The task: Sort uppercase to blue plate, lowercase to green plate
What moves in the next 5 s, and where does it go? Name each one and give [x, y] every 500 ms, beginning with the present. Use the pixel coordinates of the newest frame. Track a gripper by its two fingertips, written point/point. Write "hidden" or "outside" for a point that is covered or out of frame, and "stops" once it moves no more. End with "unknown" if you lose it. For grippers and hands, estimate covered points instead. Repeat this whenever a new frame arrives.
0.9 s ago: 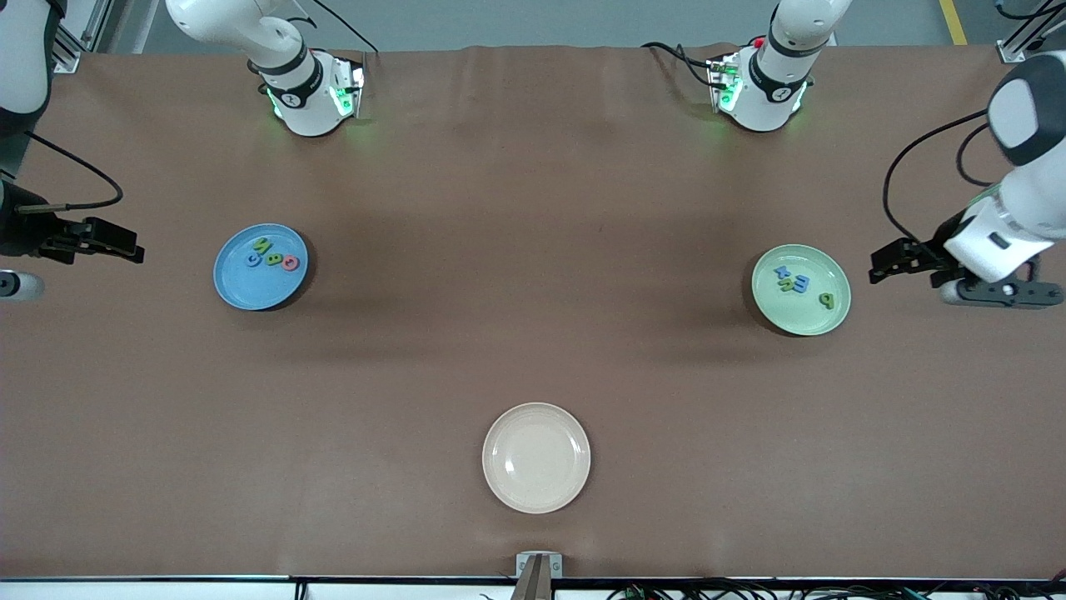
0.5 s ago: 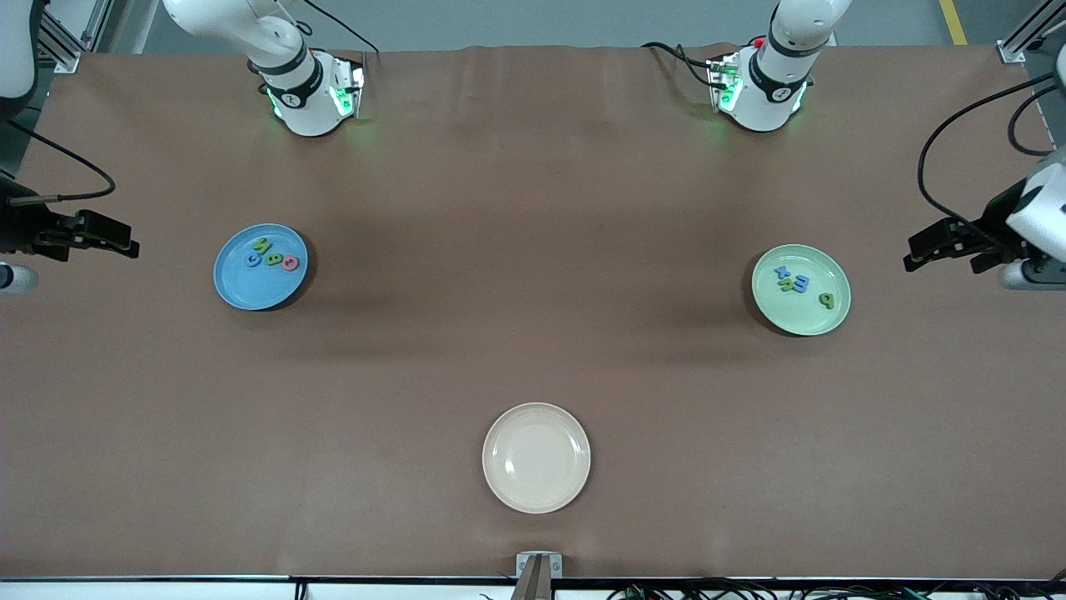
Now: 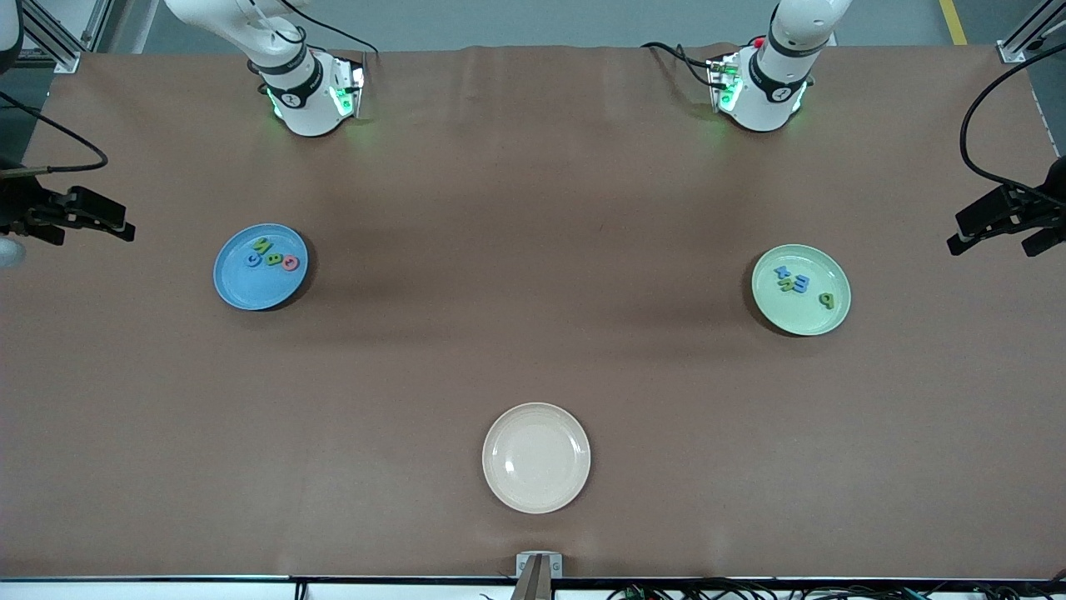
robot's left gripper: [952, 251]/[1021, 252] [943, 251]/[1012, 252] [930, 254]/[1000, 256] [942, 254]/[1012, 254] [942, 250]/[1012, 250] [931, 246]/[1000, 247] [930, 239]/[1000, 240] [934, 236]/[1004, 237] stops
robot's right gripper: [66, 239]/[131, 235] [76, 223]/[141, 218] [82, 212]/[148, 205] [81, 206]/[146, 201] [77, 199]/[143, 193] [55, 196]/[124, 191] [40, 206]/[110, 203] stops

